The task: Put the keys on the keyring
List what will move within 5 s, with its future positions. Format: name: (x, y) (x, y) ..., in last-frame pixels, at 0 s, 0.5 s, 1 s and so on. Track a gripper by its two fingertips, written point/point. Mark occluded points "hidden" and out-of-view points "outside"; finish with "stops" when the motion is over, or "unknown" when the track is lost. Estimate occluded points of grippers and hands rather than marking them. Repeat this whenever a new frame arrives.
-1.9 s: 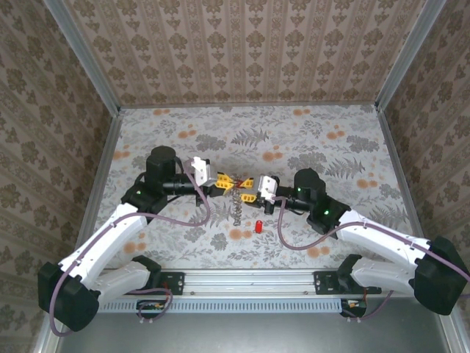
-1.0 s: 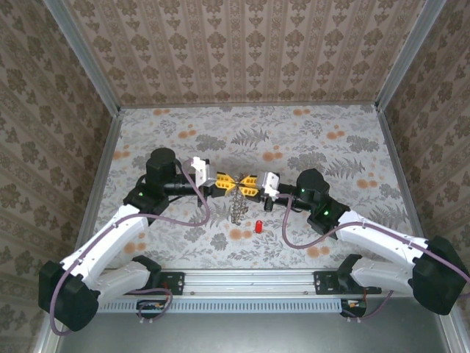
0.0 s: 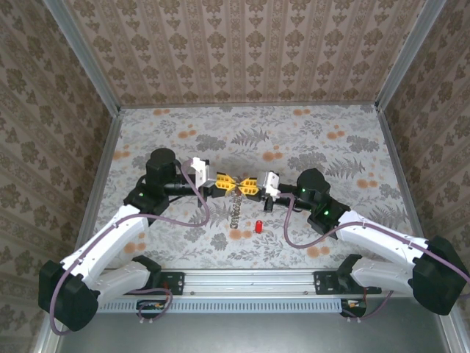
large metal keyring with small rings: (236, 203) (236, 204) (238, 204) (235, 210) (240, 209) (241, 208) (243, 206) (243, 201) (242, 195) (237, 186) (238, 189)
key with red tag: (242, 186) (241, 187) (242, 190) (240, 196) (237, 196) (233, 197) (235, 194) (237, 189) (237, 183) (237, 166) (238, 167)
robot's left gripper: (235, 186)/(235, 186) (232, 187)/(232, 195) (232, 188)/(232, 198) (235, 190)/(235, 195) (238, 194)/(238, 194) (235, 187)/(235, 187) (237, 187)/(237, 187) (238, 185)/(238, 185) (239, 178)/(239, 178) (237, 171)/(237, 171) (238, 174)/(238, 174)
robot's right gripper: (239, 187)/(239, 185) (239, 188)/(239, 187) (241, 192)/(241, 191) (240, 195)/(240, 194) (240, 194)/(240, 194) (242, 192)/(244, 187) (239, 190)/(240, 184) (238, 188)/(239, 183) (240, 178)/(241, 177) (241, 171)/(242, 170) (247, 170)/(250, 166)

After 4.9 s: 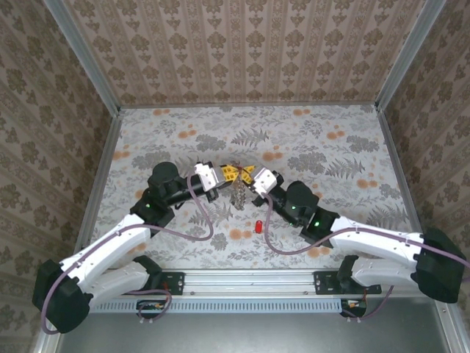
large metal keyring with small rings: (238, 188) (241, 193) (243, 199) (246, 205) (242, 195) (239, 185) (239, 184) (240, 191) (236, 201) stops
key with red tag: (237, 166) (240, 172) (243, 178) (246, 185) (244, 174) (243, 163) (241, 165) (241, 175) (243, 184) stops
robot's left gripper: (238, 172)/(238, 172) (241, 186)/(241, 186) (242, 189)/(242, 189) (243, 188)/(243, 188) (243, 189)/(243, 189) (242, 174)/(242, 174) (243, 162)/(243, 162) (242, 178)/(242, 178) (240, 186)/(240, 186) stops
robot's right gripper: (243, 171)/(245, 168) (250, 186)/(252, 178) (248, 193)/(249, 186) (245, 193)/(245, 188) (245, 190)/(245, 187) (242, 174)/(243, 173) (247, 160)/(248, 159) (249, 171)/(253, 165) (252, 200)/(254, 191) (249, 204)/(251, 194) (244, 203)/(246, 194)

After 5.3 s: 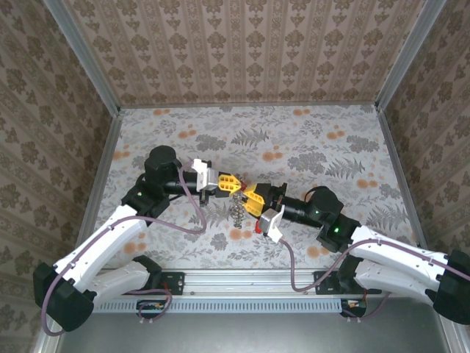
large metal keyring with small rings: (238, 203) (239, 202) (241, 206) (241, 213) (234, 213) (234, 217) (234, 218) (234, 217) (235, 217) (235, 212) (233, 219)
key with red tag: (243, 186) (242, 184) (244, 192) (245, 204) (238, 201) (236, 202) (234, 202) (232, 201) (234, 200) (239, 201) (244, 210)
robot's left gripper: (240, 186)/(240, 186) (240, 185)/(240, 185) (240, 185)/(240, 188) (225, 183)/(225, 198) (232, 195)/(232, 201) (231, 196)/(231, 202) (230, 200)/(230, 200) (229, 201)/(229, 201) (229, 202)/(229, 202) (230, 194)/(230, 206) (232, 196)/(232, 205)
robot's right gripper: (242, 200)/(244, 192) (243, 197)/(244, 194) (245, 194)/(245, 193) (242, 195)/(242, 194) (234, 199)/(234, 198) (233, 200)/(233, 199) (233, 203)/(233, 201) (237, 207)/(237, 199) (233, 204)/(233, 198) (234, 199)/(235, 199) (239, 202)/(239, 202)

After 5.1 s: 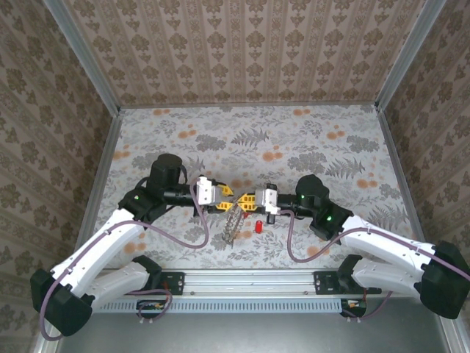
key with red tag: (245, 213) (239, 204) (238, 204) (234, 202) (233, 201) (233, 199) (237, 201) stops

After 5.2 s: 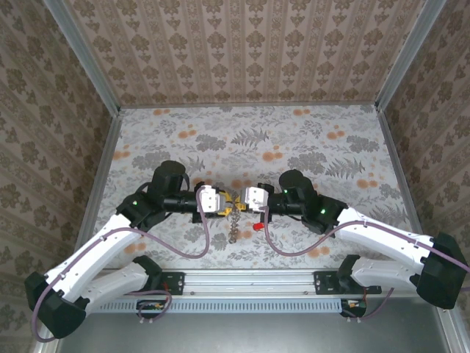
large metal keyring with small rings: (234, 217) (235, 216) (235, 215) (236, 215) (236, 217) (233, 221) (229, 223) (225, 220) (217, 213) (210, 202) (207, 194)
key with red tag: (238, 201) (239, 200) (240, 199) (239, 198) (238, 198) (238, 206) (232, 208) (228, 205) (219, 195) (207, 186) (199, 182)
robot's left gripper: (231, 202)/(231, 210) (232, 201)/(232, 210) (233, 204)/(233, 204) (235, 201)/(235, 201) (234, 202)/(234, 202) (229, 207)/(229, 207) (227, 211)/(227, 211) (222, 205)/(222, 205) (213, 196)/(213, 196) (199, 184)/(199, 184) (195, 178)/(195, 178)
robot's right gripper: (236, 203)/(236, 202) (236, 202)/(236, 201) (236, 203)/(236, 202) (243, 205)/(244, 195) (246, 211)/(247, 198) (270, 227)/(267, 214) (269, 233)/(266, 221) (267, 237)/(265, 227) (252, 228)/(252, 218) (243, 208)/(248, 202) (254, 223)/(261, 220)

